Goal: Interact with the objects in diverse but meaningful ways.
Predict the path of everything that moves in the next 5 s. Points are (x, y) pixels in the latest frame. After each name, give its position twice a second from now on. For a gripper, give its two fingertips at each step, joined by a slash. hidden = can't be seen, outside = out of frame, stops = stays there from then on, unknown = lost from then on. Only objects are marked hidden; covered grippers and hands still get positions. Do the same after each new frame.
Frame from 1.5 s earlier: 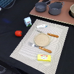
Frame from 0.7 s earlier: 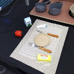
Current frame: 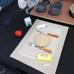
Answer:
light blue milk carton: (28, 22) (28, 22) (28, 22) (28, 22) (28, 22) (28, 22) (29, 21) (29, 20) (27, 18) (24, 21) (22, 29)
gripper: (27, 11)/(34, 7) (25, 15)/(32, 11) (23, 16)/(31, 13) (23, 18)/(31, 16) (23, 19)/(31, 17) (23, 21)/(31, 19) (25, 21)/(30, 19) (26, 19)/(31, 17) (24, 15)/(30, 13) (19, 19)/(26, 18) (16, 27)/(24, 26)

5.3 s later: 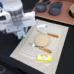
light blue milk carton: (21, 33) (20, 40) (21, 46) (22, 49) (23, 50) stops
gripper: (15, 33)/(23, 31) (15, 39)/(23, 37) (16, 46)/(24, 45) (16, 48)/(24, 47) (15, 47)/(28, 45) (14, 42)/(27, 39) (12, 39)/(24, 36) (12, 38)/(21, 32) (16, 36)/(22, 29) (15, 35)/(21, 28) (14, 34)/(20, 26)

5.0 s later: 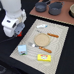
light blue milk carton: (23, 50) (23, 50) (23, 50) (23, 50) (23, 50) (23, 50) (23, 50) (23, 50) (23, 50) (23, 47) (23, 45)
red tomato: (19, 34) (19, 34) (19, 34) (19, 34) (22, 32) (27, 30) (32, 31) (37, 34) (42, 37) (44, 40) (46, 39)
gripper: (14, 34)/(20, 26) (16, 34)/(21, 27) (16, 36)/(21, 29) (15, 37)/(20, 30) (16, 35)/(20, 31) (25, 31)/(28, 27) (30, 32)/(33, 28) (34, 36)/(38, 32) (38, 39)/(43, 35) (40, 41)/(46, 38) (42, 37)/(51, 33)

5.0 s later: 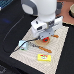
white and blue toy fish: hidden hidden hidden hidden (42, 26) (42, 26) (42, 26) (42, 27) (42, 26) (38, 22) (33, 21)
gripper: (42, 37)/(51, 33) (45, 27)/(56, 23) (49, 19)/(58, 14) (49, 19)/(53, 12) (46, 21)/(46, 14) (45, 23)/(42, 17) (44, 26)/(42, 19) (43, 28)/(41, 23) (43, 26)/(42, 24) (39, 21)/(38, 19) (33, 20)/(32, 18)

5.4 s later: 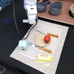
white and blue toy fish: (28, 21) (26, 23) (26, 24) stops
gripper: (28, 21)/(28, 18) (26, 23)/(25, 20) (26, 24)/(26, 22) (25, 20)/(24, 14) (23, 10)/(21, 6) (24, 6)/(24, 1) (25, 4)/outside (25, 8)/(34, 2) (25, 15)/(36, 10) (18, 21)/(31, 19) (16, 25)/(29, 25)

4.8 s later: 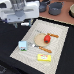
light blue milk carton: (23, 46) (23, 46) (23, 46) (23, 46) (23, 46) (23, 46) (25, 44) (34, 33) (41, 26) (46, 21) (48, 23)
gripper: (15, 24)/(28, 23) (17, 27)/(29, 28) (15, 32)/(27, 33) (14, 36)/(26, 38) (15, 38)/(27, 40) (16, 42)/(25, 43) (19, 41)/(26, 42) (29, 29)/(37, 30) (38, 19)/(46, 19) (43, 17)/(50, 16) (44, 21)/(50, 20)

